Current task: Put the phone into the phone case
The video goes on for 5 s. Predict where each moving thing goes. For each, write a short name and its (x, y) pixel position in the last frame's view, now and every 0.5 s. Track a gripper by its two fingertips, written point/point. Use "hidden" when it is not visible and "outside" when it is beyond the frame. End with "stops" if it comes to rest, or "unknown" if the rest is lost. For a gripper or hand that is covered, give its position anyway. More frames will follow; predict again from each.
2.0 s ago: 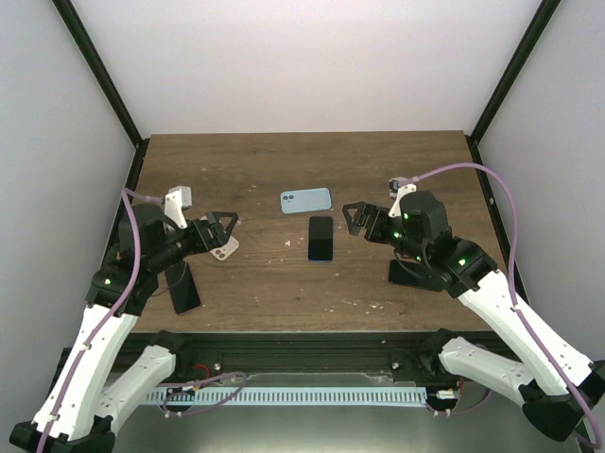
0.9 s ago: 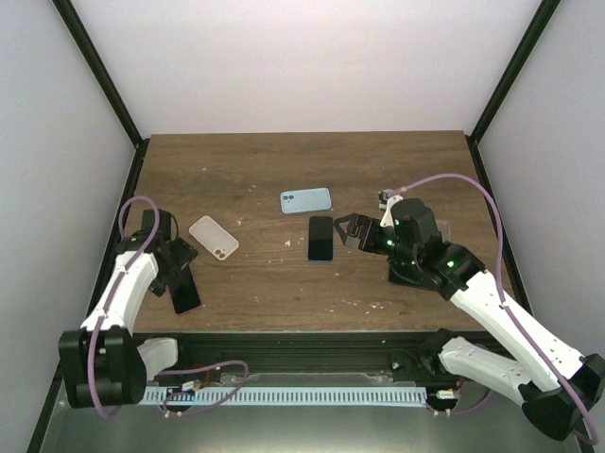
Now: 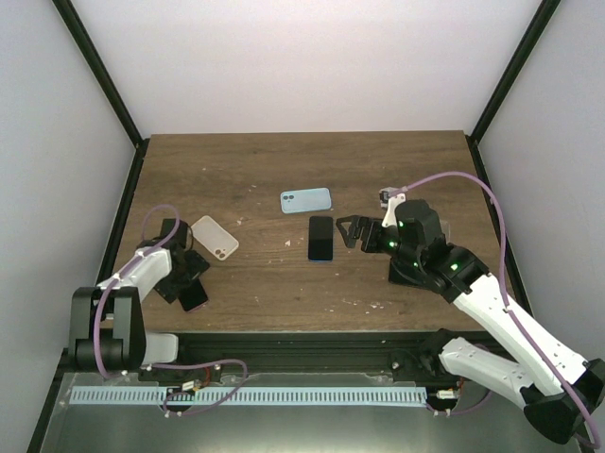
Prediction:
black phone with pink edge: (187, 286) (194, 283) (197, 282) (195, 279) (187, 273) (173, 265) (170, 265) (174, 263) (188, 263) (208, 259) (237, 261)
beige phone case: (214, 238) (214, 238) (214, 238) (214, 238) (214, 238) (214, 238) (214, 238) (217, 238) (259, 240) (280, 264) (279, 267)
robot's left gripper: (176, 293)/(200, 270) (186, 292)/(211, 271) (190, 288)/(209, 271) (191, 291)/(211, 273) (174, 275)/(194, 256) (158, 274)/(180, 254) (158, 273)/(180, 253) (161, 272)/(183, 253) (175, 268)/(197, 250) (199, 265)/(219, 249) (226, 267)/(247, 254)
robot's right gripper: (337, 222)/(368, 224) (335, 222)/(366, 225) (334, 221)/(364, 224) (328, 227)/(357, 231) (281, 232)/(292, 232) (247, 228)/(255, 227) (229, 238)/(238, 236) (232, 239)/(234, 239) (273, 247)/(273, 247) (294, 276)/(296, 276) (291, 277)/(302, 277)

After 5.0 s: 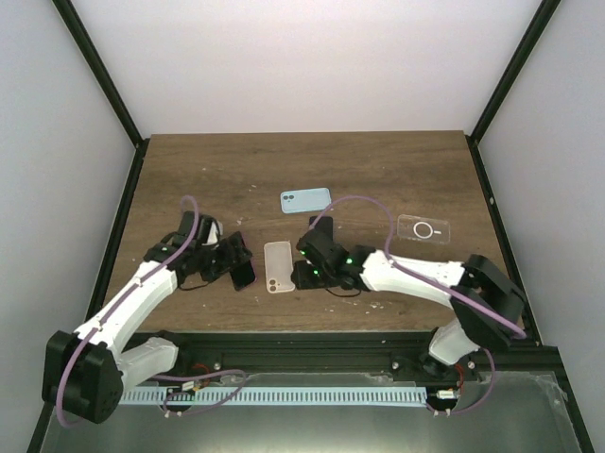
black phone with pink edge: (238, 261) (265, 256) (268, 259) (275, 262) (281, 265) (278, 264) (276, 263) (274, 263) (276, 264) (280, 267) (284, 270)
robot's left gripper: (230, 266)/(250, 255) (256, 260)/(277, 252) (261, 262)/(281, 253) (262, 263)/(282, 254) (263, 260)/(287, 251) (246, 265)/(263, 254) (257, 264)/(270, 255) (261, 264)/(272, 255) (266, 264)/(276, 257) (269, 267)/(278, 260) (266, 273)/(276, 266)
robot's right gripper: (292, 277)/(303, 277) (279, 273)/(289, 272) (278, 273)/(282, 273) (280, 273)/(282, 273) (291, 278)/(293, 278) (291, 276)/(292, 277) (287, 275)/(289, 275) (283, 276)/(284, 276) (285, 281)/(287, 281) (289, 285)/(293, 286) (295, 280)/(300, 280)

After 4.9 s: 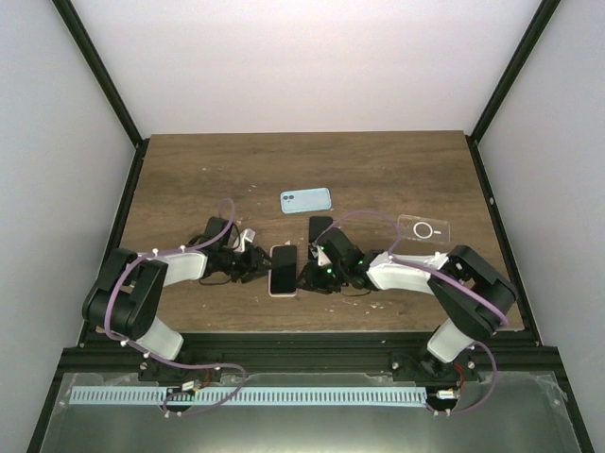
black phone with pink edge: (284, 270) (284, 270) (284, 270) (283, 270) (283, 270) (283, 273) (283, 274) (278, 275) (278, 277) (277, 283) (274, 283)
beige phone case: (283, 271) (283, 271) (283, 271) (282, 271) (282, 271) (283, 274) (283, 275) (278, 276) (278, 278) (277, 284) (275, 284)
robot's left gripper: (268, 271)/(277, 264) (266, 272)/(275, 266) (269, 268)/(277, 263) (270, 268)/(278, 263) (271, 267)/(278, 262) (270, 277)/(277, 271) (260, 272)/(268, 265) (263, 275)/(269, 269) (265, 276)/(271, 271) (266, 280)/(273, 274) (264, 283)/(271, 277)
robot's right gripper: (295, 285)/(303, 286) (293, 274)/(297, 275) (294, 272)/(296, 273) (294, 272)/(295, 272) (294, 273)/(294, 273) (294, 274)/(298, 274) (289, 275)/(299, 276) (282, 275)/(291, 277) (283, 277)/(291, 281) (285, 284)/(291, 289) (282, 279)/(289, 286)

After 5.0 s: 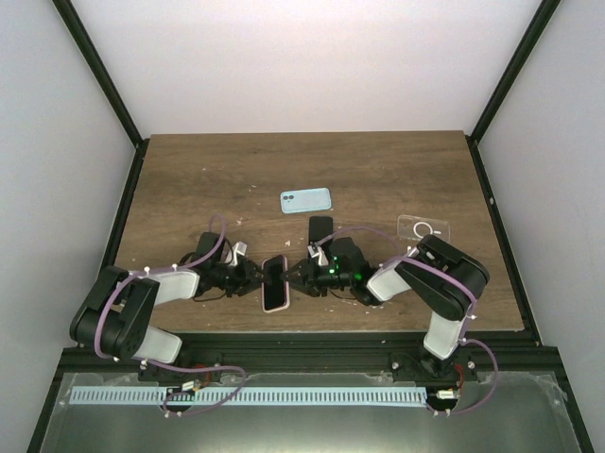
black phone with pink edge: (274, 283) (277, 286) (277, 287) (279, 286) (279, 286) (279, 286) (280, 286) (280, 286) (283, 270) (278, 253) (277, 253)
beige phone case: (275, 284) (278, 287) (278, 287) (280, 287) (279, 286) (280, 286) (280, 286) (280, 286) (283, 270) (278, 253) (277, 253)
robot's left gripper: (264, 283)/(271, 277) (266, 291)/(273, 285) (267, 293)/(274, 287) (268, 293)/(274, 287) (268, 293)/(274, 287) (269, 292)/(275, 286) (269, 292)/(275, 286) (268, 291)/(275, 285) (257, 261)/(267, 251) (266, 250)/(268, 246) (267, 248)/(267, 247)
robot's right gripper: (281, 277)/(287, 284) (277, 279)/(284, 285) (281, 282)/(284, 284) (280, 280)/(287, 284) (282, 282)/(285, 283) (280, 280)/(287, 284) (285, 283)/(287, 284) (285, 282)/(287, 283) (291, 263)/(293, 263) (289, 252)/(289, 252) (287, 253)/(289, 253)

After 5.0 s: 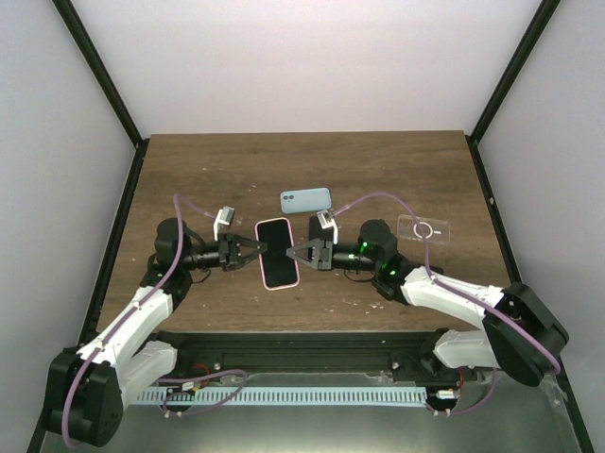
black phone with pink edge: (277, 253) (279, 250) (280, 247) (280, 243) (281, 241) (279, 250) (283, 258) (284, 259) (281, 277) (256, 261) (248, 261)
beige phone case: (277, 253) (279, 250) (280, 247) (280, 243) (281, 241) (279, 250) (283, 258) (284, 259) (281, 277) (256, 261) (248, 261)
robot's left gripper: (267, 248)/(267, 247) (269, 244)/(269, 243) (270, 242)/(270, 241) (270, 235)/(270, 234) (269, 235)/(270, 235) (269, 244)/(270, 243) (275, 252)/(276, 252) (275, 252)/(275, 251) (242, 240)/(264, 236) (213, 233)/(242, 233) (211, 233)/(241, 233)
robot's right gripper: (287, 252)/(288, 252) (289, 265)/(296, 268) (289, 269)/(296, 272) (292, 272)/(294, 275) (294, 272)/(295, 273) (295, 264)/(302, 266) (287, 246)/(296, 246) (291, 243)/(293, 243) (288, 261)/(290, 261) (262, 249)/(264, 250) (251, 248)/(254, 249)

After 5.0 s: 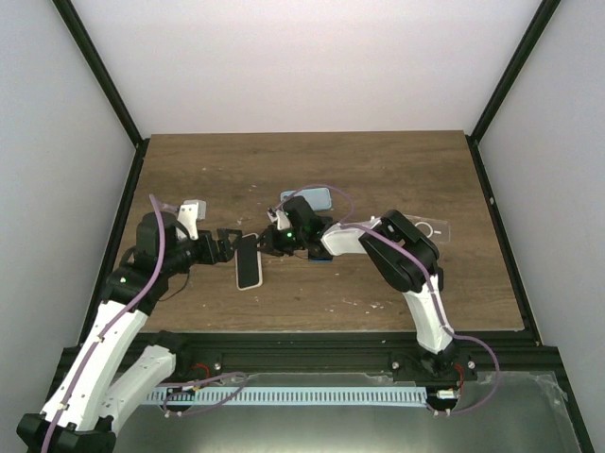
light blue phone case: (305, 200) (305, 200) (305, 200) (305, 200) (305, 200) (305, 200) (305, 200) (305, 200) (306, 200) (288, 182) (259, 163)
robot's left gripper: (211, 233)/(241, 233) (211, 234)/(241, 234) (212, 236)/(242, 235) (215, 239)/(243, 237) (215, 238)/(242, 236) (223, 237)/(245, 230) (247, 216)/(260, 209) (271, 198)/(279, 193) (277, 202)/(282, 199) (275, 198)/(275, 198) (231, 178)/(231, 178)
robot's right gripper: (251, 248)/(254, 249) (250, 248)/(265, 252) (274, 226)/(303, 230) (302, 229)/(334, 232) (307, 231)/(338, 234) (313, 232)/(335, 233) (324, 247)/(350, 247) (323, 248)/(351, 248) (326, 249)/(352, 249) (325, 245)/(352, 246) (317, 239)/(350, 241)

